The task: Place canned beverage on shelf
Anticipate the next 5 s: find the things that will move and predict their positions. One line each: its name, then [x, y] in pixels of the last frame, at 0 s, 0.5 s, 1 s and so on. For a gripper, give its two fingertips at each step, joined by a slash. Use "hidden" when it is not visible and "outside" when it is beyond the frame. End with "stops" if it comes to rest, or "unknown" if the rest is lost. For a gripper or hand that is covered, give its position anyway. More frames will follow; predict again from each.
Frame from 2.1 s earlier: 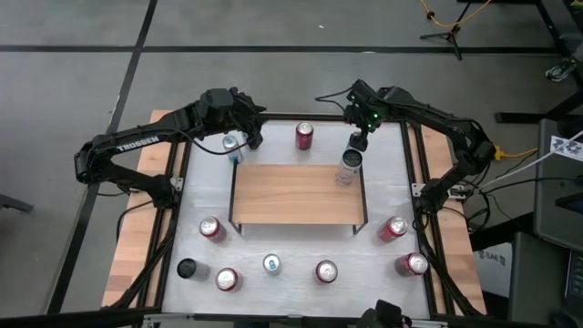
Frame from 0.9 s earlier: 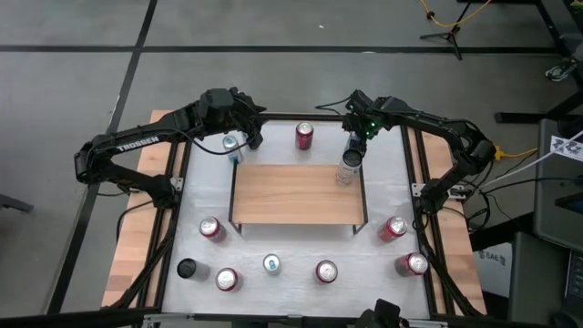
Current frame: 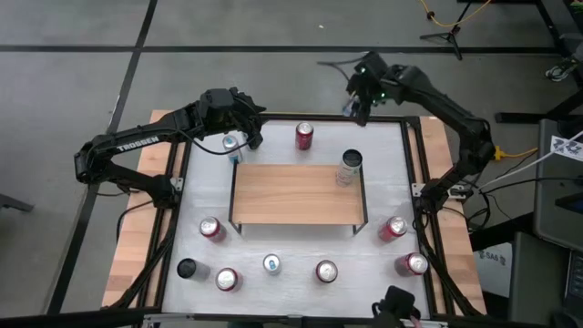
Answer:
slim blue and silver can: [351, 104] [344, 79] [319, 132] [322, 173] [324, 194] stops
robot's left gripper: [266, 110]/[271, 118] [266, 110]/[271, 118] [271, 120]/[275, 128] [284, 149]/[285, 159] [298, 173]/[298, 183] [302, 182]/[302, 192] stops
robot's right gripper: [353, 107]/[359, 94] [346, 86]/[352, 72] [327, 139]/[326, 122] [330, 185]/[326, 169] [330, 198]/[326, 183] [330, 199]/[326, 184] [330, 200]/[326, 183] [330, 201]/[325, 182] [329, 200]/[325, 180] [329, 195]/[325, 175] [341, 209]/[338, 187]

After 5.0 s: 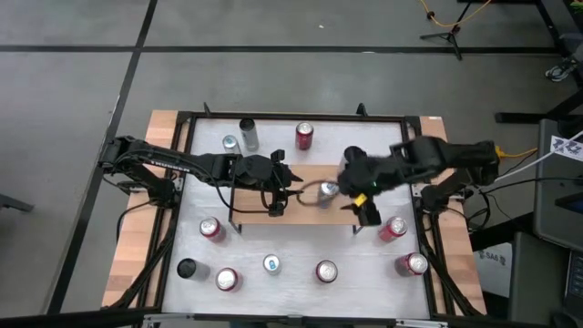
slim blue and silver can: [326, 193] [326, 193] [326, 193] [326, 193] [325, 191] [324, 190] [323, 190] [322, 190] [320, 187] [320, 177] [320, 175]
robot's left gripper: [303, 182]/[303, 191] [303, 182]/[303, 191] [305, 176]/[305, 186] [313, 171]/[314, 181] [315, 174]/[316, 184] [315, 179]/[316, 189] [312, 180]/[313, 190] [311, 186]/[312, 196] [311, 182]/[312, 192] [310, 172]/[312, 182] [310, 171]/[311, 180]
robot's right gripper: [341, 209]/[338, 187] [350, 233]/[354, 211] [338, 235]/[346, 217] [331, 230]/[339, 212] [324, 220]/[331, 202] [323, 218]/[330, 200] [322, 218]/[330, 200] [322, 217]/[330, 199] [321, 210]/[329, 193] [319, 201]/[329, 184] [319, 201]/[329, 184]

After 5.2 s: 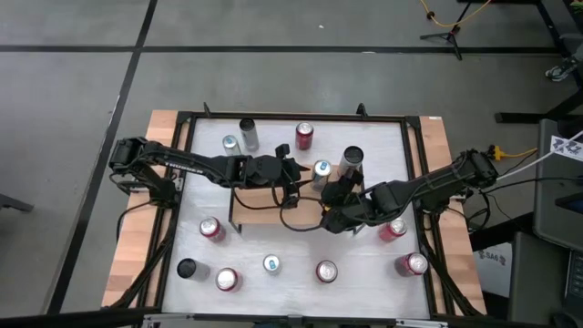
slim blue and silver can: [320, 175] [320, 175] [318, 174] [313, 172] [313, 172] [313, 172] [313, 172] [314, 172] [315, 169] [315, 165] [315, 164]
robot's left gripper: [310, 170]/[311, 180] [307, 172]/[308, 181] [307, 172]/[308, 181] [305, 173]/[307, 182] [305, 173]/[307, 182] [300, 179]/[301, 188] [304, 194]/[305, 203] [312, 194]/[314, 204] [313, 182]/[315, 192] [313, 176]/[315, 185] [312, 177]/[314, 186]
robot's right gripper: [319, 201]/[329, 184] [322, 200]/[332, 184] [319, 195]/[329, 178] [314, 190]/[324, 174] [314, 196]/[323, 179] [318, 208]/[326, 191] [322, 223]/[327, 204] [329, 233]/[334, 214] stops

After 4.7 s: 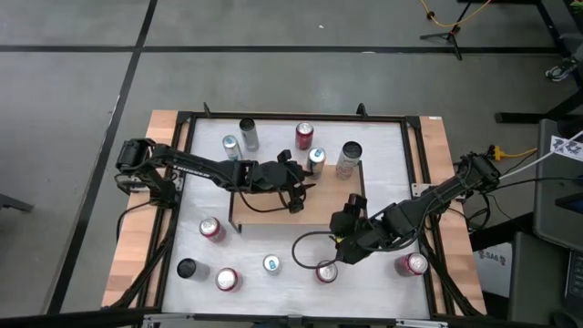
robot's left gripper: [312, 175]/[315, 184] [307, 181]/[308, 190] [285, 164]/[287, 174] [266, 132]/[271, 148] [242, 102]/[258, 123] [240, 100]/[256, 115] [243, 112]/[258, 127] [240, 119]/[255, 134] [239, 123]/[255, 137] [240, 123]/[254, 136] [244, 124]/[253, 132]

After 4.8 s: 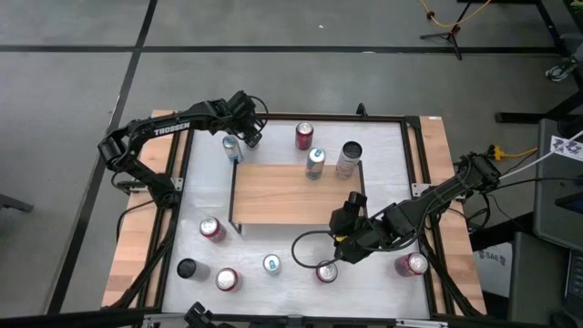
tall silver can with black top: [250, 135] [249, 129] [244, 120] [250, 152] [267, 191] [274, 196] stops
robot's left gripper: [243, 124]/[253, 133] [243, 120]/[252, 128] [234, 111]/[244, 120] [239, 143]/[241, 156] [261, 180]/[258, 195] [273, 181]/[271, 198] [276, 183]/[274, 200] [279, 180]/[277, 198] [279, 180]/[277, 199] [278, 177]/[276, 200] [258, 168]/[255, 192]

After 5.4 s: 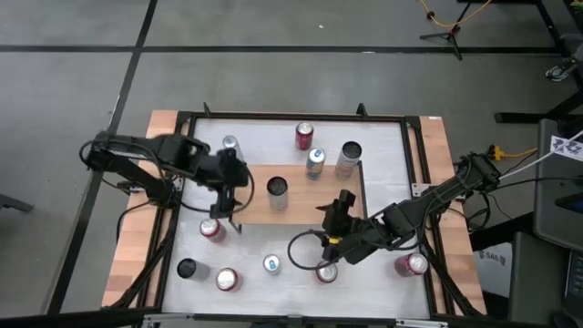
robot's left gripper: [243, 182]/[242, 204] [257, 203]/[256, 221] [266, 206]/[266, 220] [267, 201]/[268, 215] [267, 201]/[268, 215] [264, 189]/[267, 203] [261, 199]/[262, 213] [266, 196]/[268, 210] [265, 190]/[266, 204] [264, 206]/[264, 221] [266, 192]/[267, 206]
robot's right gripper: [310, 228]/[316, 208] [298, 211]/[305, 192] [295, 201]/[304, 182] [293, 204]/[301, 185] [282, 215]/[287, 195] [281, 221]/[285, 201] [286, 215]/[290, 195] [284, 210]/[288, 190] [284, 226]/[284, 205] [284, 211]/[287, 191] [283, 225]/[283, 204]

